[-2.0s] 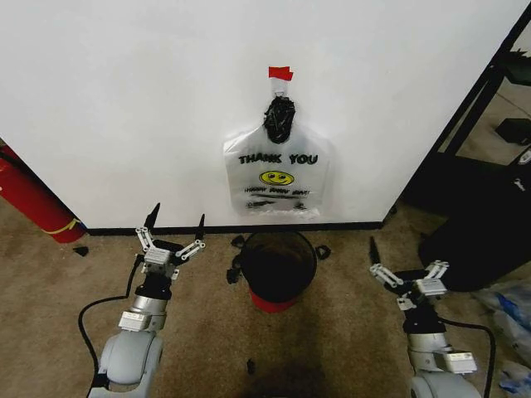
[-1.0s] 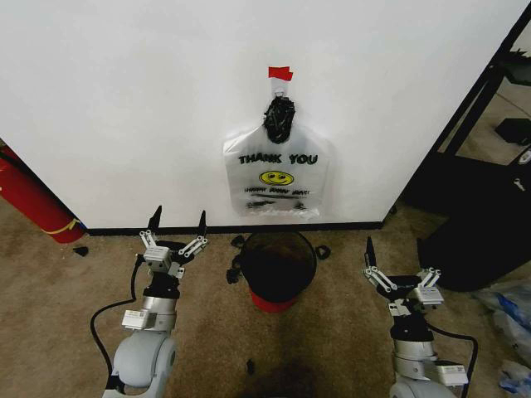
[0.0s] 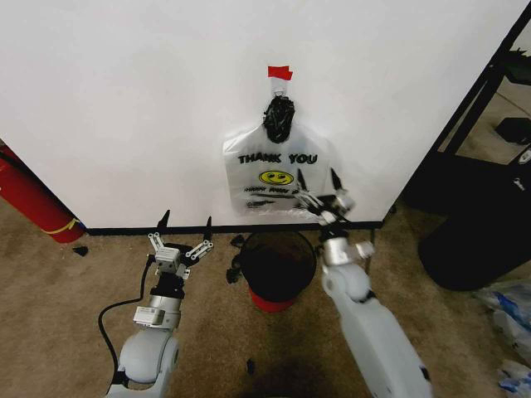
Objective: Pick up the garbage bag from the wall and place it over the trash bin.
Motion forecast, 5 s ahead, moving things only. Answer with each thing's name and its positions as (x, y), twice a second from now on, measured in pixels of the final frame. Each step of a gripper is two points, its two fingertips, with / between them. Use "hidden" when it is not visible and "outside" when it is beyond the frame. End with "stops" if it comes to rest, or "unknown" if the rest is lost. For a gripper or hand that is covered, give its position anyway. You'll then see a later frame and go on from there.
translucent plastic garbage bag with blue handles: (277, 171) (277, 171) (277, 171) (277, 171) (278, 171) (279, 172) (278, 171) (279, 172) (283, 175) (287, 177) (296, 183)
robot's right gripper: (325, 168)/(298, 169) (300, 142)/(275, 140) (281, 141)/(259, 141) (285, 141)/(261, 141) (287, 142)/(264, 142) (280, 137)/(269, 137) (279, 134)/(276, 134) (278, 138)/(278, 138) (291, 179)/(291, 179) (305, 210)/(305, 211) (320, 248)/(320, 248)

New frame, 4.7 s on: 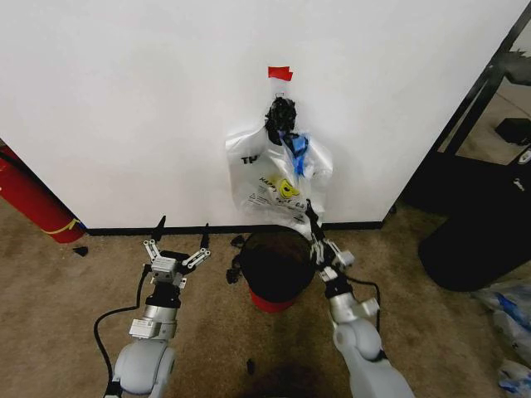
translucent plastic garbage bag with blue handles: (289, 178) (302, 187) (314, 196) (312, 191) (295, 187) (287, 184) stops
robot's left gripper: (166, 218)/(206, 224) (168, 216)/(207, 222) (165, 215)/(204, 221) (165, 216)/(204, 221) (162, 216)/(201, 221) (160, 217)/(200, 223) (159, 220)/(196, 224) (157, 222)/(193, 226) (158, 222)/(194, 226) (152, 221)/(190, 225) (150, 223)/(188, 226)
robot's right gripper: (312, 225)/(312, 225) (323, 256)/(322, 256) (322, 279)/(322, 279) (327, 271)/(327, 271) (339, 248)/(324, 255) (330, 221)/(302, 235) (297, 190)/(273, 211) (283, 182)/(267, 208) (297, 184)/(280, 209) (285, 186)/(271, 213) (285, 185)/(276, 202)

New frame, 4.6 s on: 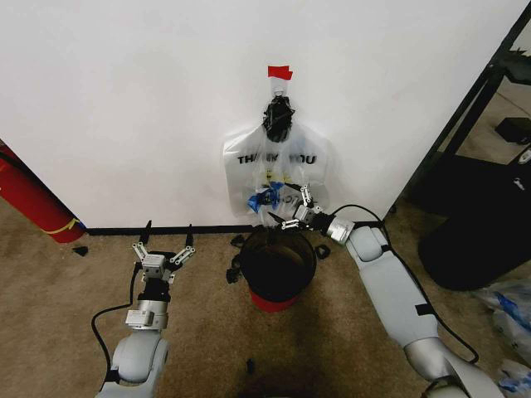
translucent plastic garbage bag with blue handles: (285, 184) (285, 183) (286, 182) (287, 181) (291, 186) (297, 187) (297, 187) (295, 188) (292, 188) (283, 190) (281, 194)
robot's left gripper: (152, 222)/(189, 225) (150, 223)/(188, 226) (152, 224)/(190, 227) (151, 223)/(189, 227) (159, 216)/(197, 220) (214, 213)/(247, 222) (247, 214)/(276, 218) (237, 205)/(262, 205) (233, 202)/(244, 201) (236, 203)/(236, 203) (220, 201)/(220, 201)
robot's right gripper: (284, 186)/(270, 213) (287, 184)/(278, 199) (293, 177)/(293, 177) (299, 178)/(299, 178) (317, 194)/(317, 194) (324, 192)/(324, 192) (321, 203)/(321, 203) (320, 209)/(320, 209) (321, 212)/(321, 212) (325, 213)/(325, 213) (346, 225)/(346, 225)

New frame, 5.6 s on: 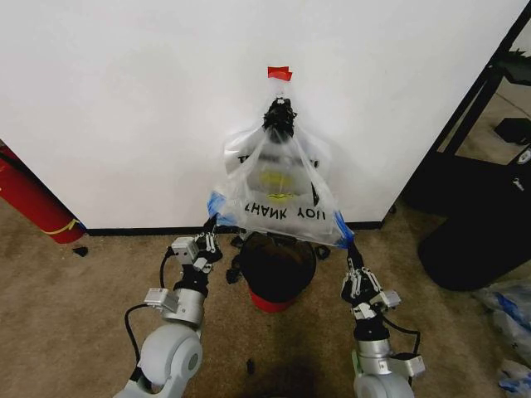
translucent plastic garbage bag with blue handles: (280, 199) (276, 211) (281, 222) (280, 235) (272, 250) (276, 264) (278, 272) (278, 272) (280, 271) stops
robot's left gripper: (213, 216)/(213, 216) (198, 236)/(198, 236) (197, 221)/(197, 221) (203, 230)/(203, 230) (198, 237)/(198, 237) (223, 268)/(223, 268) (216, 289)/(216, 289) (223, 289)/(223, 289) (228, 288)/(228, 288) (227, 296)/(234, 301) (232, 293)/(246, 324)
robot's right gripper: (350, 247)/(350, 247) (341, 268)/(341, 268) (363, 244)/(363, 244) (356, 237)/(356, 237) (335, 252)/(335, 252) (337, 278)/(337, 278) (347, 304)/(347, 304) (341, 292)/(341, 292) (344, 279)/(344, 279) (349, 288)/(342, 293) (388, 255)/(363, 272)

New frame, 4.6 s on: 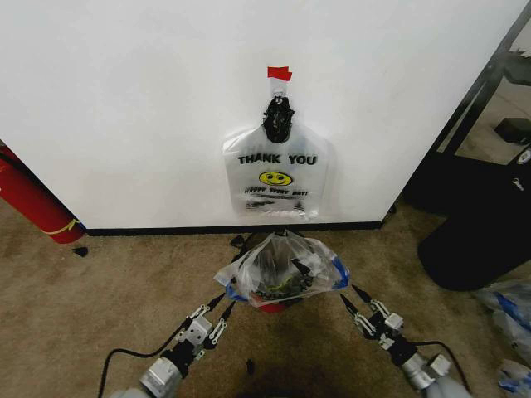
translucent plastic garbage bag with blue handles: (282, 270) (282, 270) (281, 270) (282, 270) (281, 269) (282, 270) (274, 271) (260, 278) (264, 277) (269, 278) (274, 282)
red trash bin with black rim: (277, 270) (277, 270) (277, 270) (277, 270) (277, 270) (278, 270) (267, 270) (250, 276) (249, 278) (256, 280) (262, 282)
robot's left gripper: (225, 296)/(234, 304) (228, 263)/(246, 296) (226, 221)/(250, 236) (237, 218)/(258, 232) (248, 232)/(266, 247) (252, 239)/(261, 247) (236, 241)/(237, 241) (217, 262)/(218, 262) (213, 279)/(214, 278) (222, 285)/(222, 284) (227, 287)/(232, 283)
robot's right gripper: (355, 289)/(344, 298) (402, 239)/(371, 254) (416, 210)/(374, 223) (424, 214)/(381, 225) (420, 219)/(377, 229) (418, 222)/(376, 232) (412, 225)/(371, 236) (395, 233)/(358, 245) (398, 241)/(361, 253) (391, 242)/(355, 254) (395, 244)/(359, 257)

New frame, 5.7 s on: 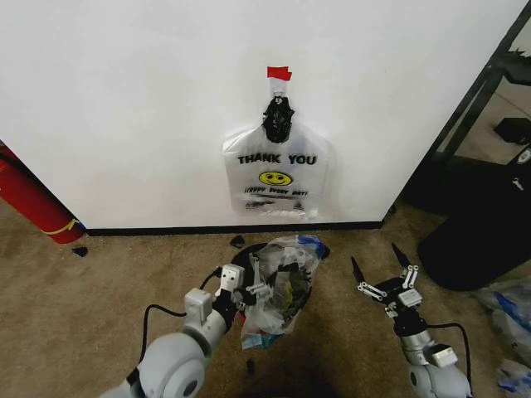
translucent plastic garbage bag with blue handles: (280, 288) (280, 288) (280, 288) (278, 289) (279, 289) (279, 294) (284, 298) (295, 288) (307, 278) (306, 279) (300, 283)
red trash bin with black rim: (270, 284) (270, 284) (269, 284) (268, 284) (269, 285) (267, 288) (268, 294) (282, 285) (295, 276) (295, 276) (289, 281)
robot's left gripper: (245, 264)/(275, 272) (247, 261)/(268, 269) (254, 264)/(260, 265) (245, 260)/(245, 260) (254, 262)/(254, 262) (256, 263)/(256, 263) (260, 268)/(260, 268) (259, 256)/(261, 257) (259, 240)/(281, 251) (269, 253)/(302, 276) (272, 256)/(292, 270)
robot's right gripper: (389, 246)/(355, 260) (384, 248)/(350, 262) (374, 250)/(341, 264) (331, 266)/(305, 278) (311, 272)/(289, 278) (301, 283)/(292, 283) (300, 287)/(300, 286) (328, 249)/(328, 248) (342, 252)/(341, 252) (333, 258)/(332, 258) (321, 261)/(320, 261)

